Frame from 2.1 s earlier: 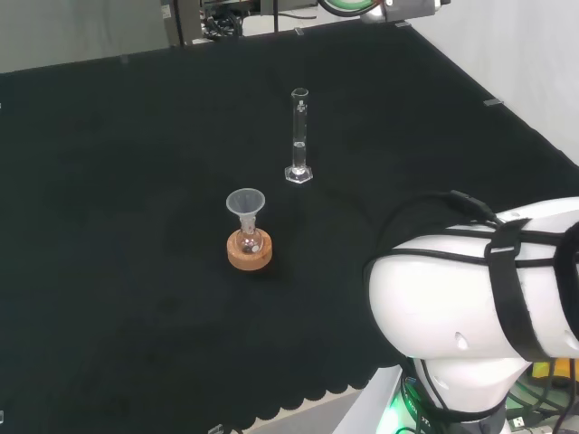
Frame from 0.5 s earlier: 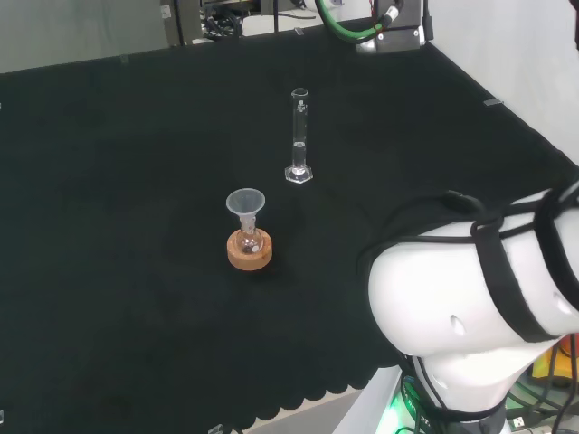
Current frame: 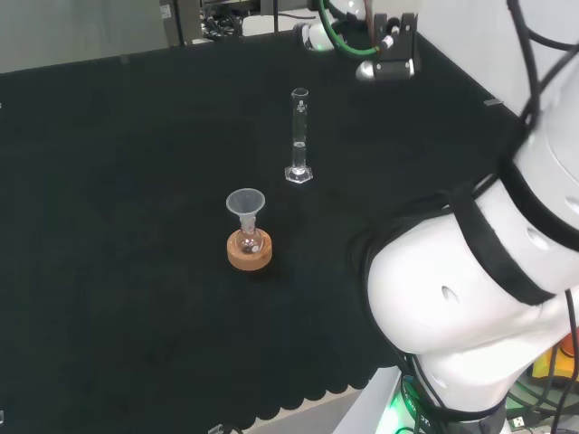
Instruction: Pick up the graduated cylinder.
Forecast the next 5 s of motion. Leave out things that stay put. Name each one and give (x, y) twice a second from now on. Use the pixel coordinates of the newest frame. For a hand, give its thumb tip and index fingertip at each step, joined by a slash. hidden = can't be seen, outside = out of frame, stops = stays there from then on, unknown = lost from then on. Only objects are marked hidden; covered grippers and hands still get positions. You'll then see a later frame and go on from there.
five-fingered robot hand: (298, 33)/(310, 2) (303, 53)/(313, 20) (311, 57)/(320, 19) (320, 60)/(326, 19) (311, 88)/(318, 51) (314, 119)/(319, 81) (308, 131)/(312, 91) (300, 137)/(304, 97) (298, 140)/(302, 101) (296, 142)/(298, 102) (294, 144)/(295, 104)

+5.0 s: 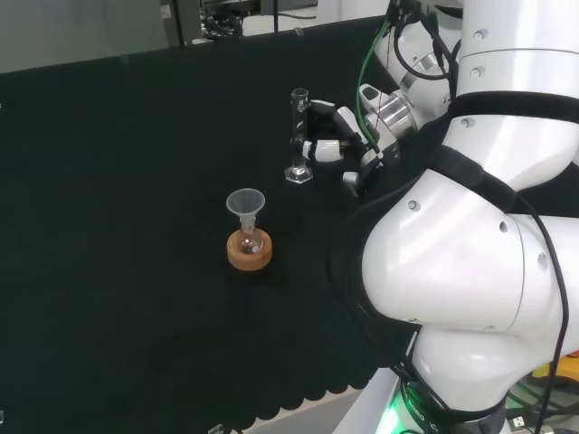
five-fingered robot hand: (294, 144)/(295, 104) (292, 143)/(291, 105) (290, 144)/(289, 108) (290, 143)/(289, 109) (290, 141)/(289, 110) (290, 140)/(289, 111) (292, 137)/(289, 114) (293, 137)/(289, 116) (284, 134)/(283, 114) (286, 131)/(284, 112) (292, 130)/(289, 110)

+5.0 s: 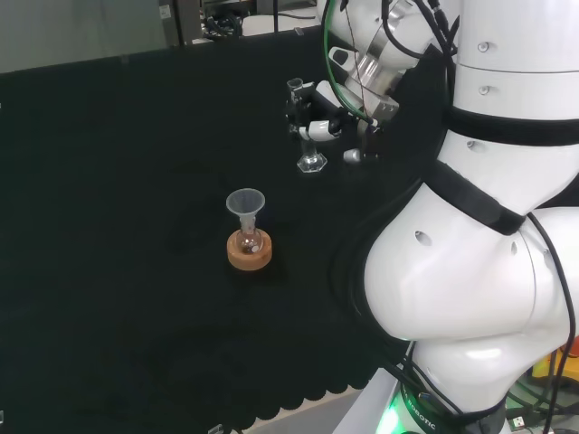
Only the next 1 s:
glass graduated cylinder: (304, 127) (314, 117) (322, 109)
five-fingered robot hand: (292, 130)/(289, 110) (301, 122)/(297, 102) (308, 116)/(303, 95)

